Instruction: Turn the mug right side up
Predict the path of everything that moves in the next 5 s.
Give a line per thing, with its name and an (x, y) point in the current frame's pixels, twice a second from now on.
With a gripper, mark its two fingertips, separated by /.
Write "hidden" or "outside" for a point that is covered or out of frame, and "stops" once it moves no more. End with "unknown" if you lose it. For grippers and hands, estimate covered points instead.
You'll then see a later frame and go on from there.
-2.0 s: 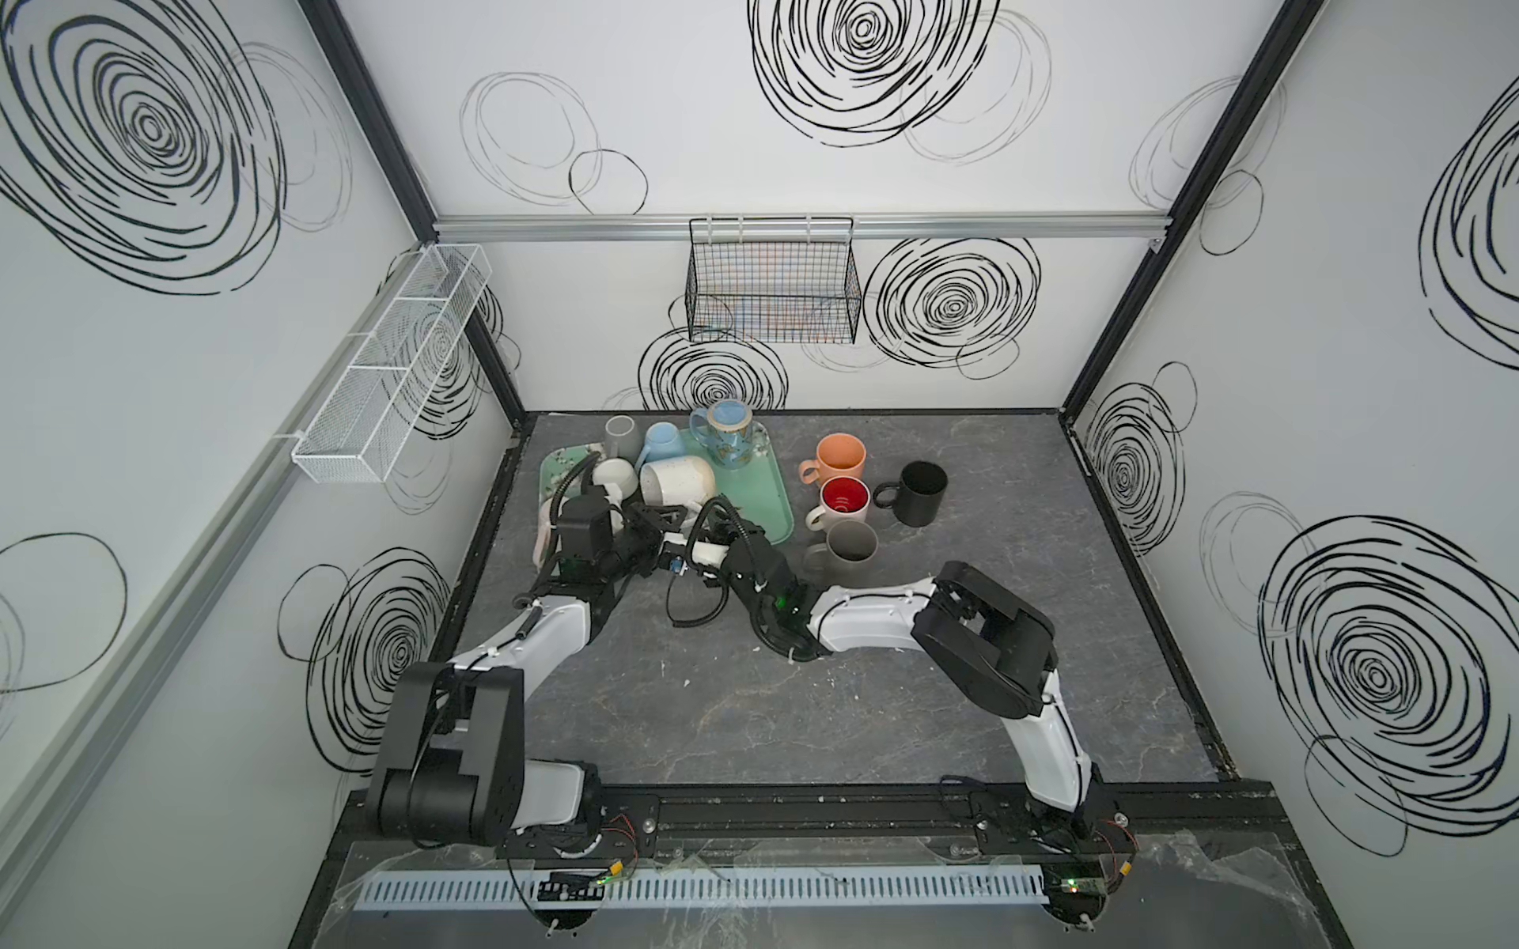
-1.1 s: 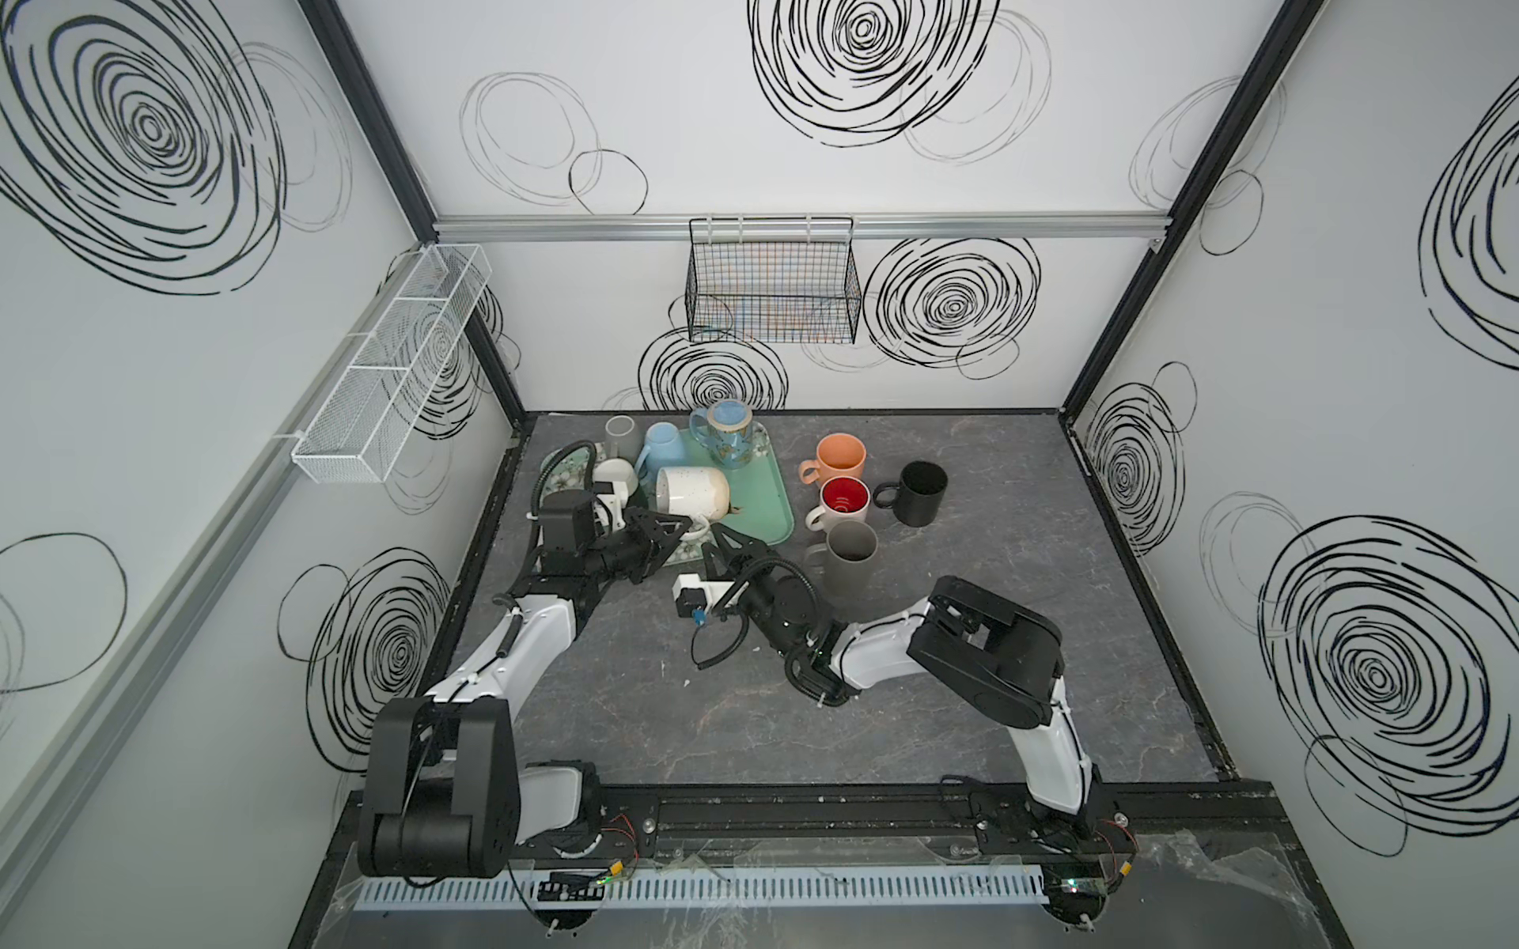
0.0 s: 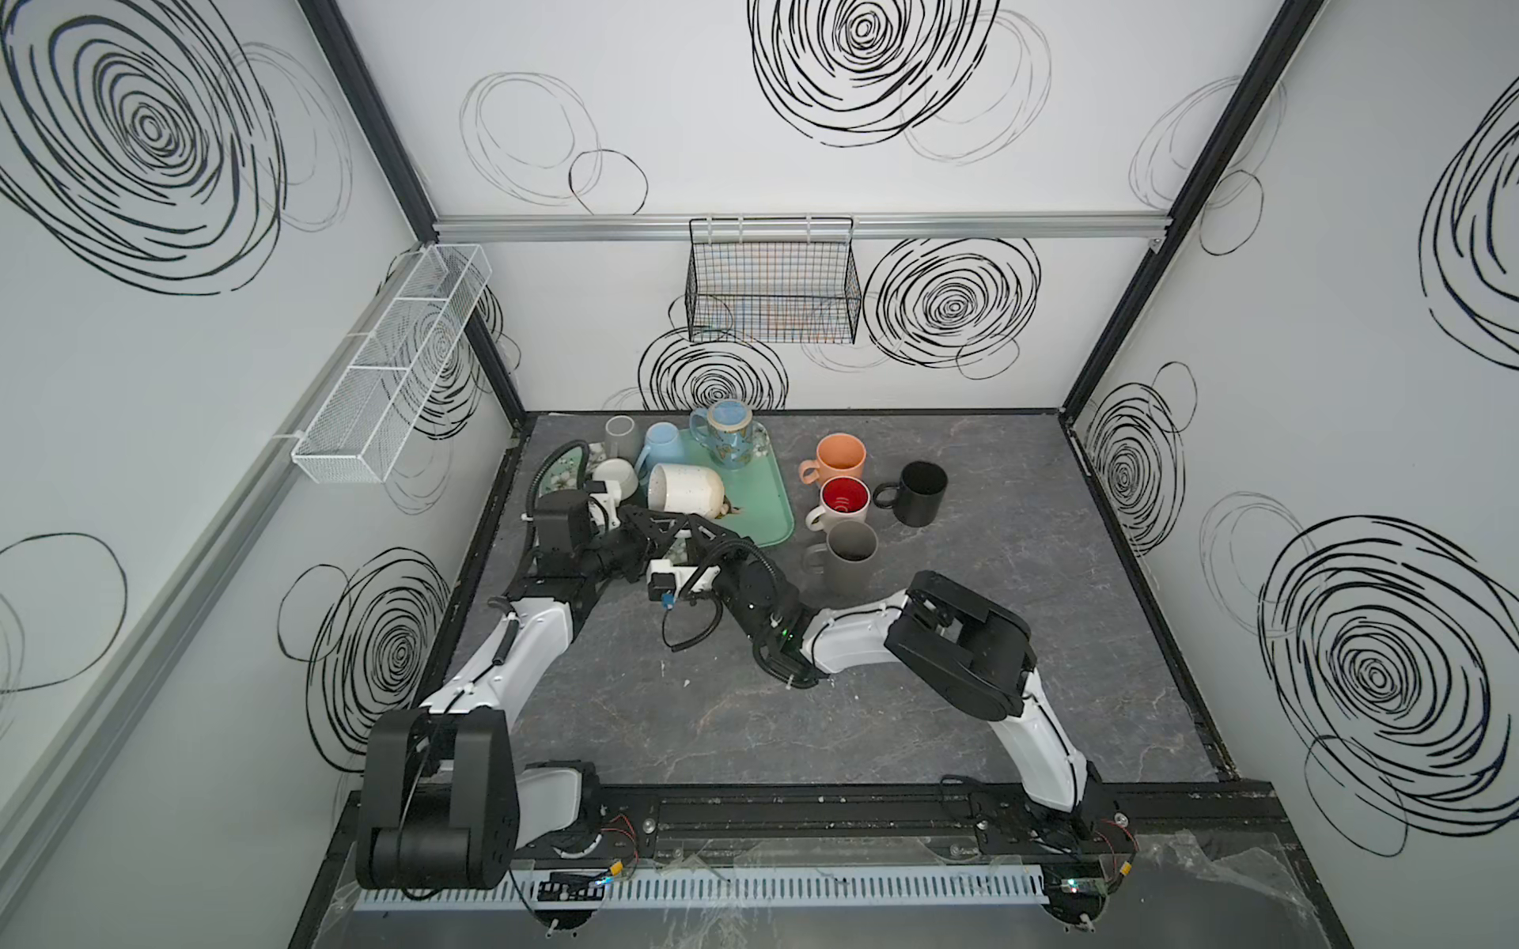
cream white mug: (688, 491) (691, 486) (684, 496) (686, 508) (685, 509) (691, 502) (730, 483) (786, 427) (897, 415) (938, 413) (942, 406)
robot's left gripper: (685, 526)/(687, 520) (686, 520)/(689, 513) (682, 530)/(685, 522) (683, 538)/(687, 527) (680, 537)/(686, 522) (670, 526)/(678, 505) (664, 486)/(672, 467) (676, 500)/(688, 483) (705, 507)/(718, 491) (714, 507)/(727, 491) (717, 508)/(730, 492)
robot's right gripper: (692, 525)/(695, 518) (692, 523)/(694, 516) (689, 529)/(691, 521) (689, 536)/(691, 527) (688, 534)/(690, 525) (695, 524)/(698, 515) (728, 508)/(732, 499) (803, 434)/(810, 426) (905, 421)/(913, 417) (942, 412)/(950, 410) (950, 408)/(959, 406)

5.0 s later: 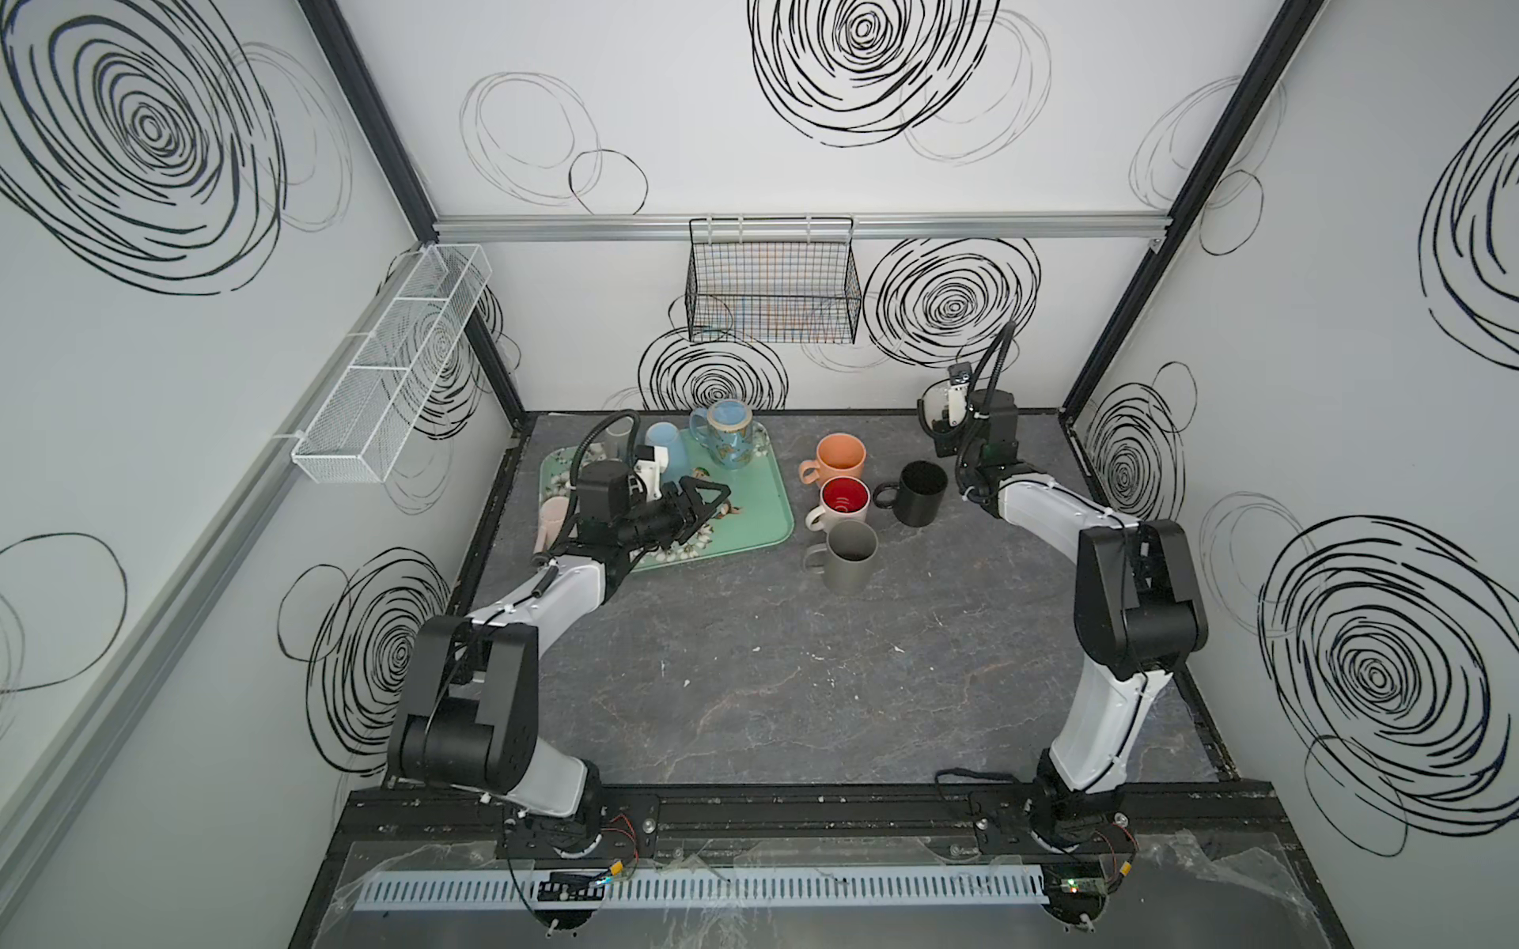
cream white mug: (942, 406) (936, 410) (916, 418) (916, 422) (926, 432) (934, 445) (946, 454) stops
robot's left gripper: (717, 508)/(730, 492) (722, 502)/(735, 485) (727, 499)/(737, 483) (728, 498)/(738, 482) (734, 497)/(744, 482) (743, 497)/(753, 482) (748, 496)/(758, 481) (746, 492)/(757, 477) (746, 502)/(760, 489) (803, 499)/(829, 500) (800, 508)/(826, 510)
robot's right gripper: (950, 408)/(959, 406) (947, 417)/(955, 416) (921, 416)/(928, 414) (924, 422)/(931, 421) (939, 430)/(945, 428) (951, 448)/(957, 446) (952, 470)/(964, 466) (953, 472)/(972, 467) (948, 460)/(968, 458) (988, 463)/(1007, 468) (956, 485)/(968, 489)

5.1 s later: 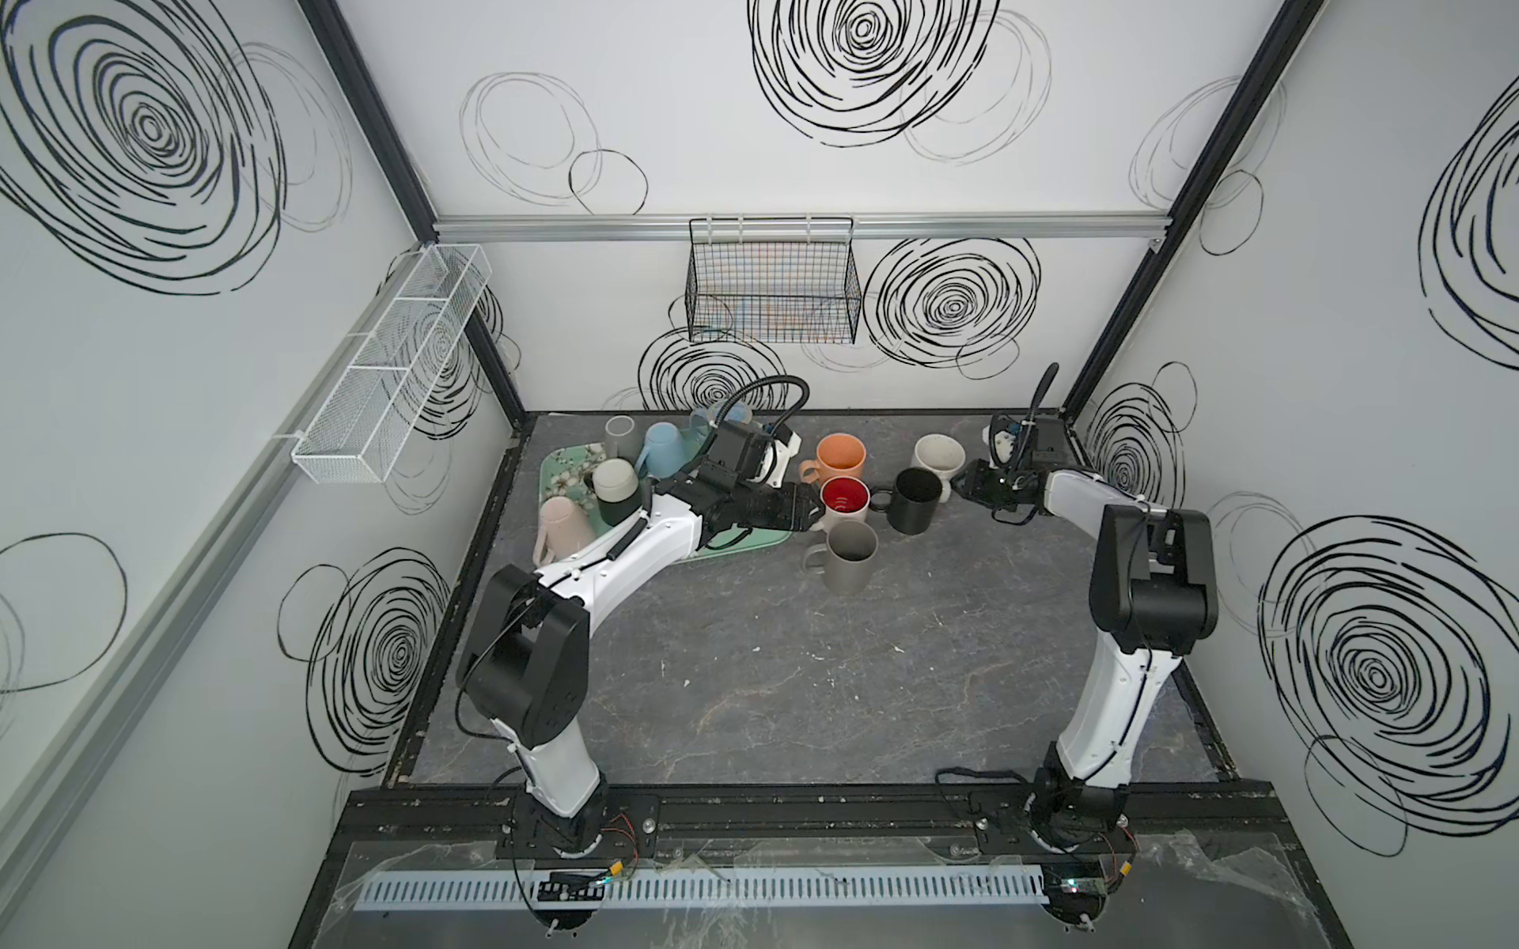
cream white mug: (938, 463) (916, 441) (906, 434) (904, 435) (902, 437) (901, 437) (898, 440) stops
robot's left gripper: (799, 508)/(825, 510) (793, 505)/(820, 506) (789, 503)/(816, 504) (787, 503)/(813, 504) (786, 505)/(813, 506) (785, 505)/(812, 505) (780, 515)/(807, 515) (774, 513)/(801, 514) (769, 520)/(796, 520) (725, 493)/(754, 491) (569, 467)/(607, 455)
robot's right gripper: (950, 482)/(961, 486) (925, 457)/(935, 461) (883, 447)/(893, 449) (887, 441)/(900, 441) (933, 398)/(952, 401) (922, 419)/(937, 422) (916, 425)/(923, 426) (917, 433)/(920, 434) (917, 443)/(925, 444) (912, 426)/(935, 431) (834, 432)/(860, 431)

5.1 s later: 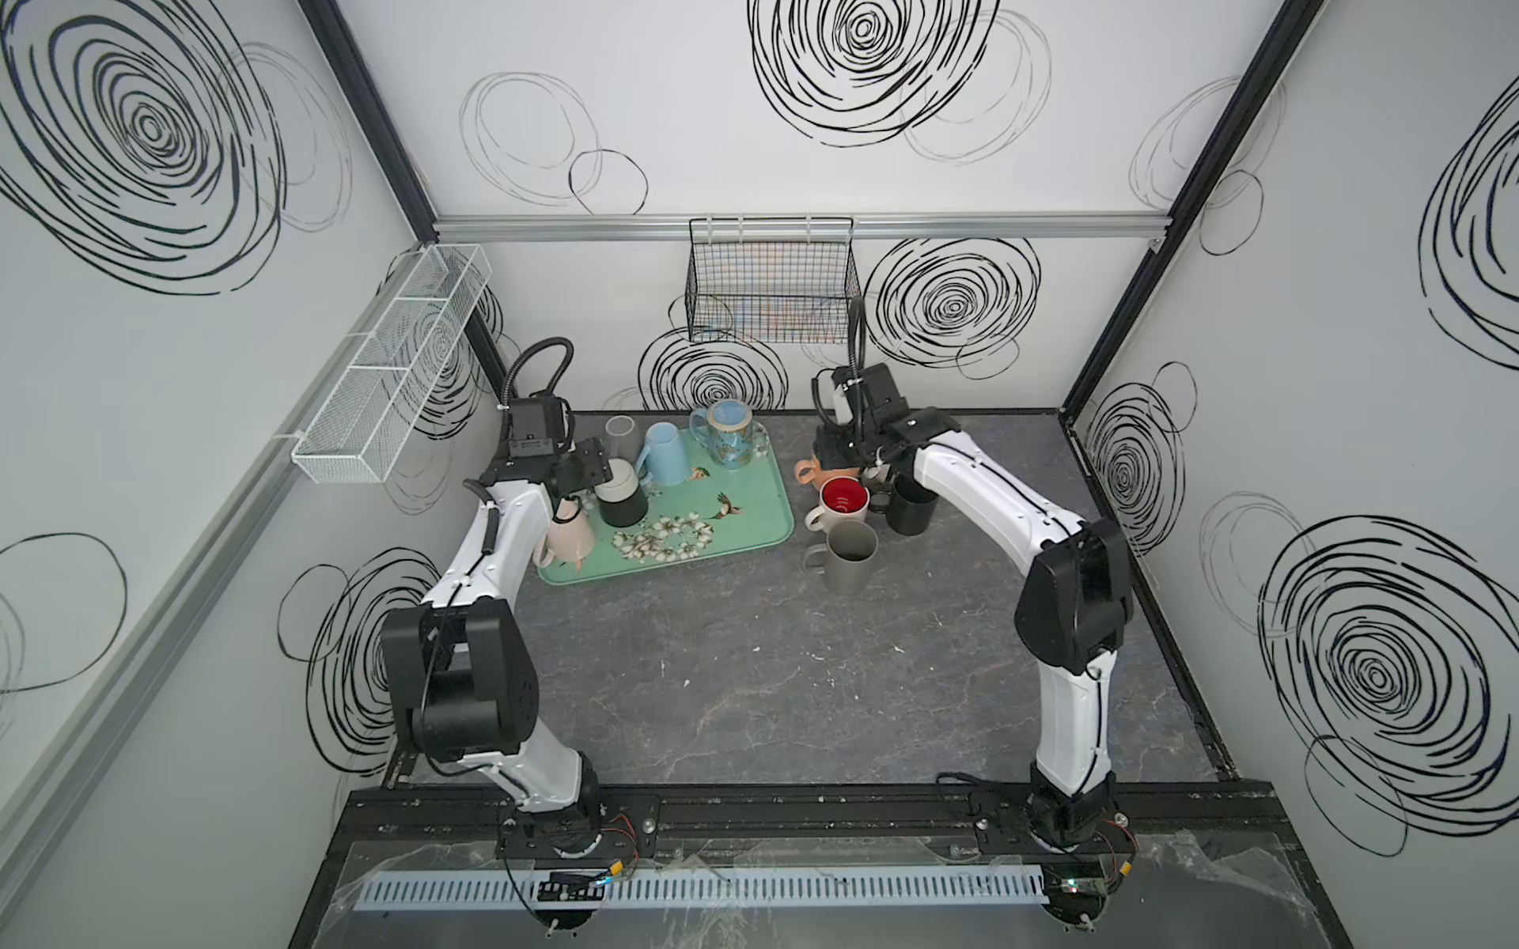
pale pink mug: (565, 534) (565, 532) (565, 527) hidden hidden hidden (612, 527) (638, 496) (672, 481) (691, 470) (703, 470)
robot's left gripper: (560, 473)/(600, 461) (527, 514)/(573, 497) (558, 555)/(597, 535) (563, 541)/(596, 530) (574, 540)/(584, 537) (585, 554)/(592, 551) (612, 552)/(618, 548) (638, 513)/(642, 509) (680, 501)/(682, 496) (696, 491)/(697, 485) (711, 491)/(712, 485)
robot's right gripper: (816, 449)/(840, 445) (723, 491)/(746, 481) (712, 501)/(735, 491) (717, 529)/(738, 520) (718, 529)/(739, 520) (719, 527)/(741, 518) (733, 520)/(754, 516) (753, 503)/(774, 487) (736, 536)/(749, 506) (725, 530)/(736, 501) (718, 516)/(728, 492)

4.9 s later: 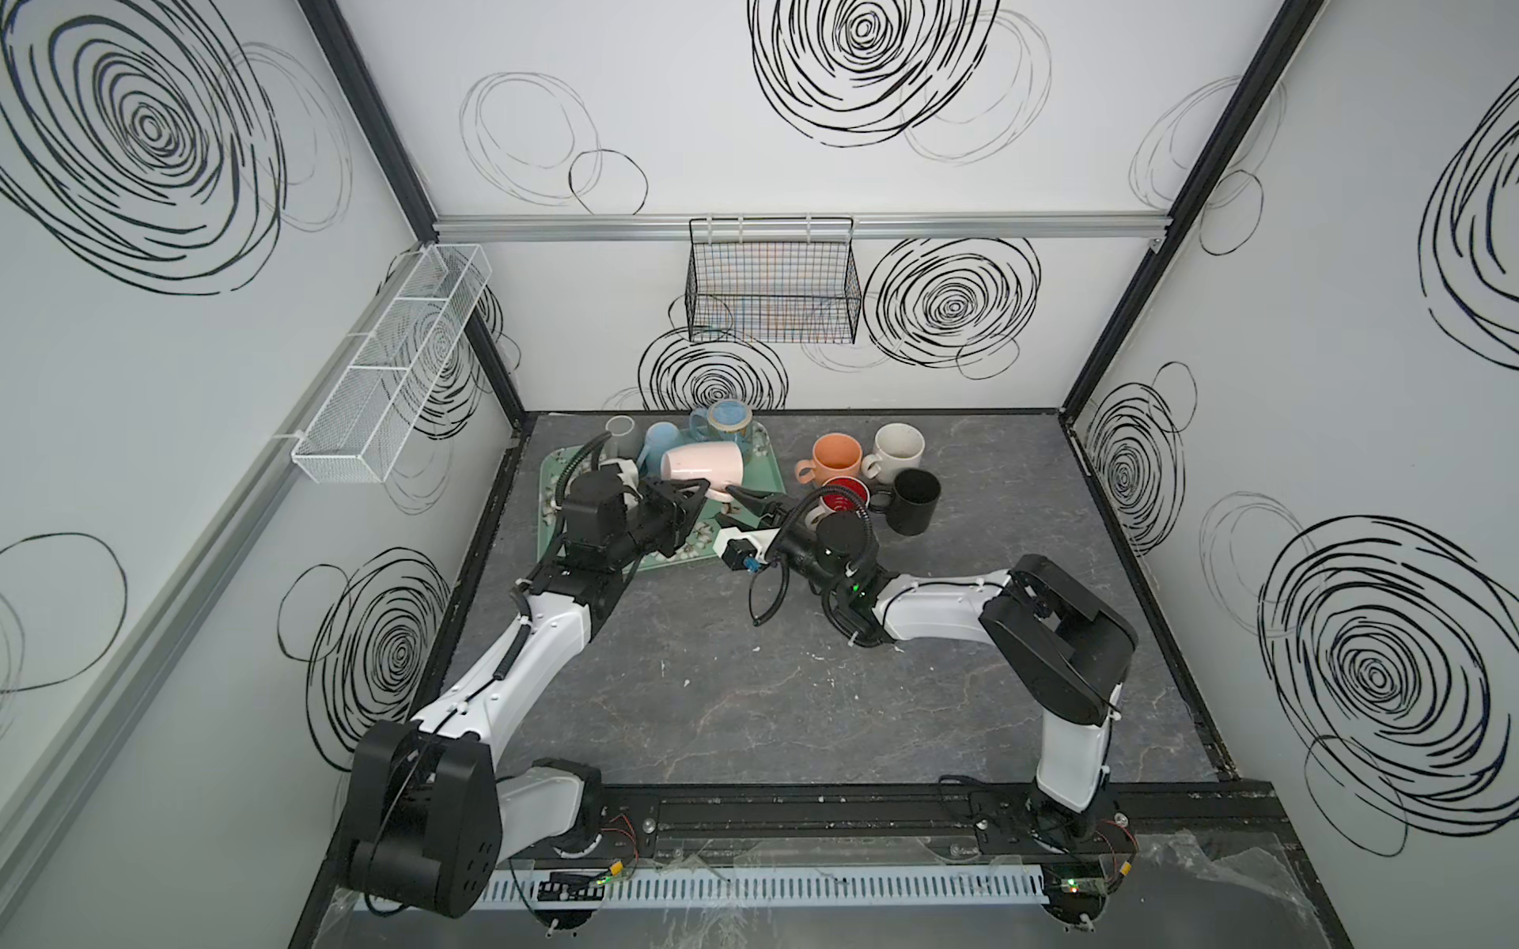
pale pink mug: (703, 470) (704, 473) (727, 480) (776, 493) (799, 522) (805, 546) (805, 560) (804, 571) (804, 575) (812, 567) (819, 559)
robot's left gripper: (708, 491)/(709, 485) (714, 495)/(715, 489) (721, 491)/(726, 471) (729, 431)/(746, 428) (800, 500)/(813, 529) (805, 500)/(813, 530) (811, 508)/(818, 538) (818, 532)/(819, 540) (805, 542)/(808, 548) (820, 524)/(822, 530) (822, 525)/(824, 531)
robot's right gripper: (718, 517)/(729, 492) (724, 501)/(727, 496) (743, 496)/(744, 490) (791, 491)/(793, 484) (817, 508)/(819, 501) (820, 524)/(821, 517) (819, 537)/(820, 530) (820, 537)/(820, 531) (856, 512)/(862, 477) (839, 523)/(843, 496) (833, 529)/(835, 507)

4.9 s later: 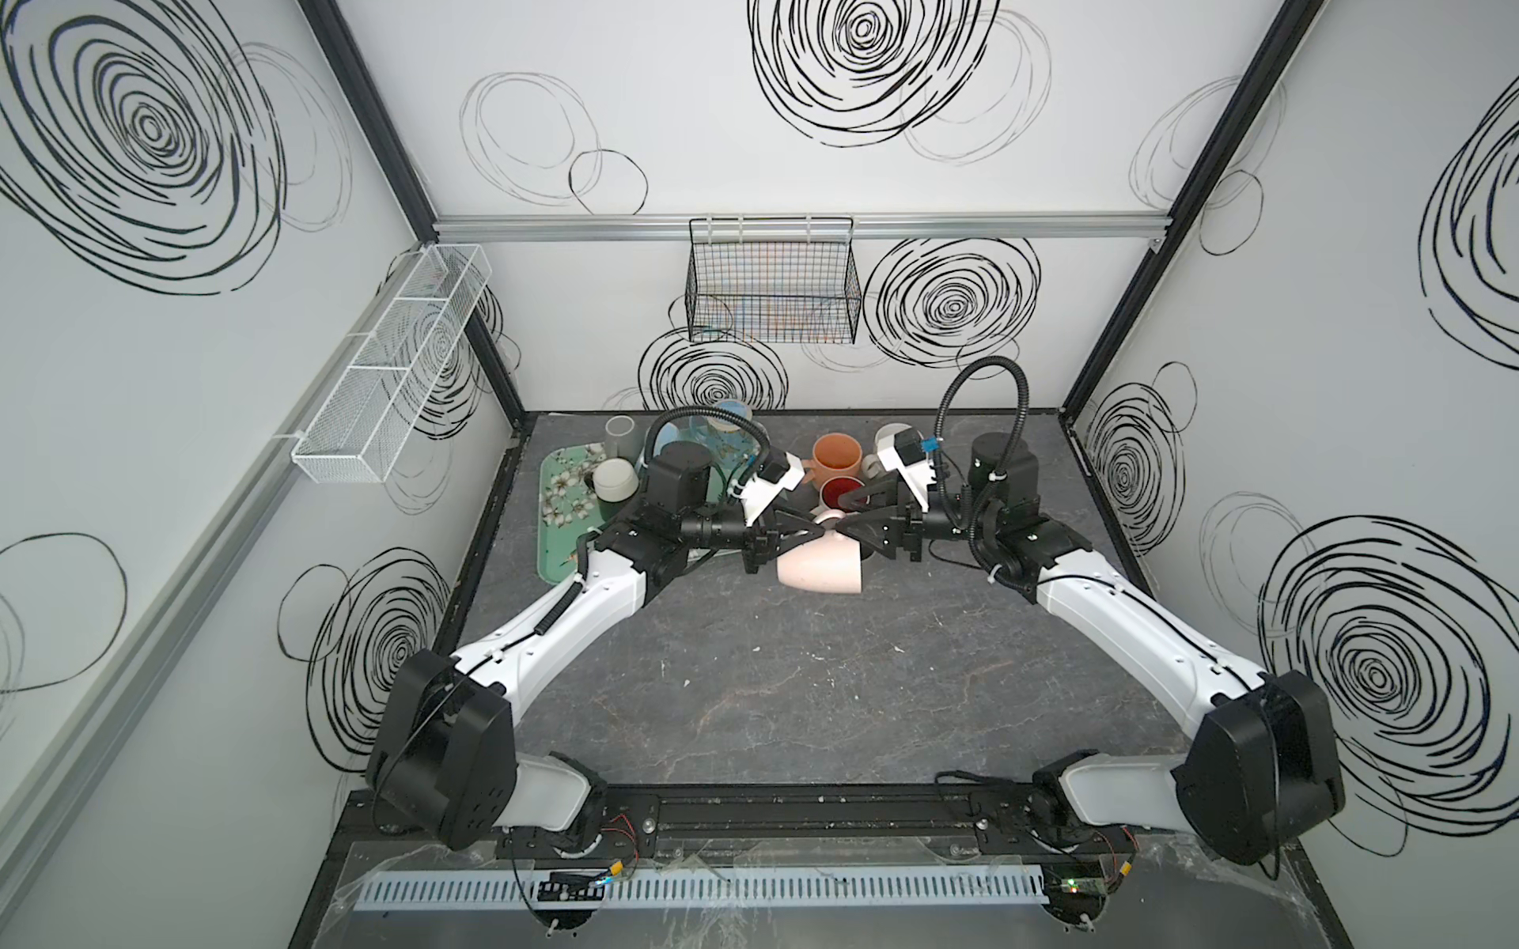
pale pink mug: (819, 560) (821, 555) (883, 543) (925, 554) (956, 561) (942, 555) (931, 548) (920, 541) stops
robot's left gripper: (822, 524)/(824, 530) (823, 522)/(826, 531) (824, 520)/(835, 557) (812, 541)/(825, 577) (809, 547)/(823, 582) (804, 541)/(818, 576) (803, 542)/(817, 575) (804, 542)/(818, 575) (773, 516)/(795, 546) (610, 446)/(645, 440) (577, 465)/(607, 454)
robot's right gripper: (835, 530)/(838, 506) (832, 519)/(832, 515) (872, 509)/(874, 504) (912, 530)/(914, 525) (921, 543)/(923, 538) (906, 542)/(908, 537) (889, 533)/(890, 528) (879, 534)/(882, 518) (872, 495)/(880, 470) (822, 454)/(853, 427) (754, 469)/(786, 453)

